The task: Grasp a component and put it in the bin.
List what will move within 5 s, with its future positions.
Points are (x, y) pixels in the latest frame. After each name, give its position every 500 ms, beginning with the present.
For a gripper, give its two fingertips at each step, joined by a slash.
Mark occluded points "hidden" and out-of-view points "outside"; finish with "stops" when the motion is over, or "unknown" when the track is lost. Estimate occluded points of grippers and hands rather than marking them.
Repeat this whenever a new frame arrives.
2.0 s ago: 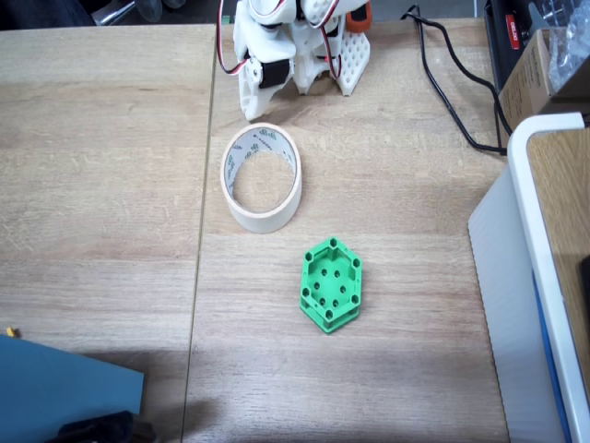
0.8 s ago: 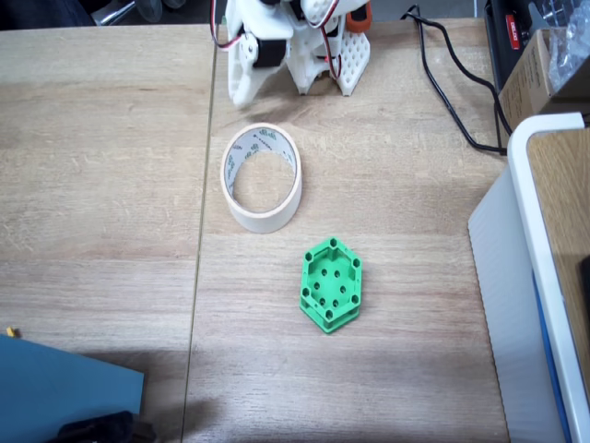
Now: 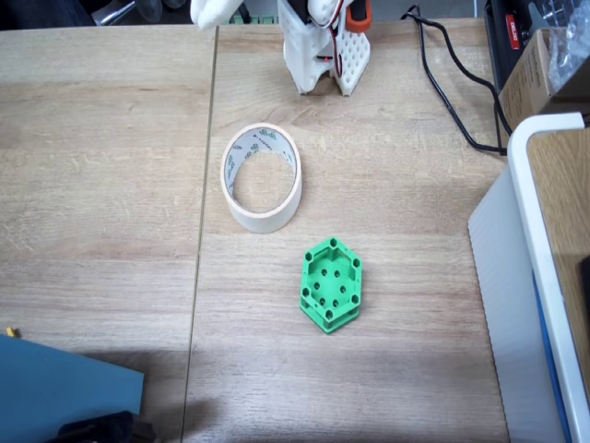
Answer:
gripper: (201, 79)/(201, 79) (226, 126)/(226, 126) (270, 168)/(270, 168) (295, 181)/(295, 181) (306, 213)/(306, 213) (327, 224)/(327, 224) (330, 224)/(332, 226) (330, 225)/(341, 243) (328, 210)/(340, 227) (310, 212)/(323, 229) (308, 220)/(322, 236)

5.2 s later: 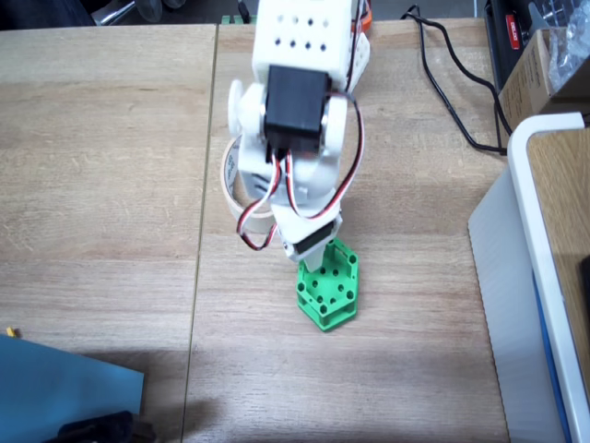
green hexagonal component: (327, 283) (325, 283) (319, 271) (313, 273) (310, 266) (307, 259) (307, 238) (297, 190) (278, 139) (260, 115) (232, 142)
gripper: (304, 220)/(317, 237) (307, 220)/(319, 236) (306, 220)/(310, 224) (307, 221)/(307, 222) (305, 222)/(306, 222) (303, 217)/(303, 217) (300, 194)/(301, 194) (286, 165)/(287, 165) (269, 122)/(269, 122) (248, 103)/(248, 103) (217, 135)/(217, 135)

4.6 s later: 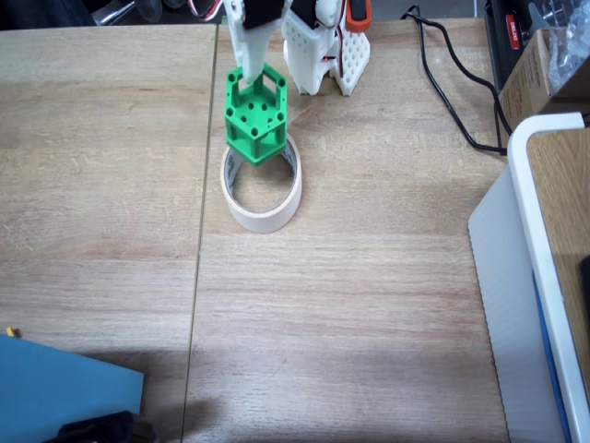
green hexagonal component: (256, 113) (226, 149) (241, 150) (248, 155) (256, 160) (262, 170) stops
gripper: (242, 106)/(242, 107) (216, 136)/(216, 136) (228, 134)/(228, 135) (238, 141)/(238, 142) (241, 143)/(241, 143) (245, 143)/(256, 153) (230, 145)/(242, 156) (176, 86)/(177, 86) (198, 78)/(198, 79) (222, 102)/(222, 102) (237, 112)/(238, 112)

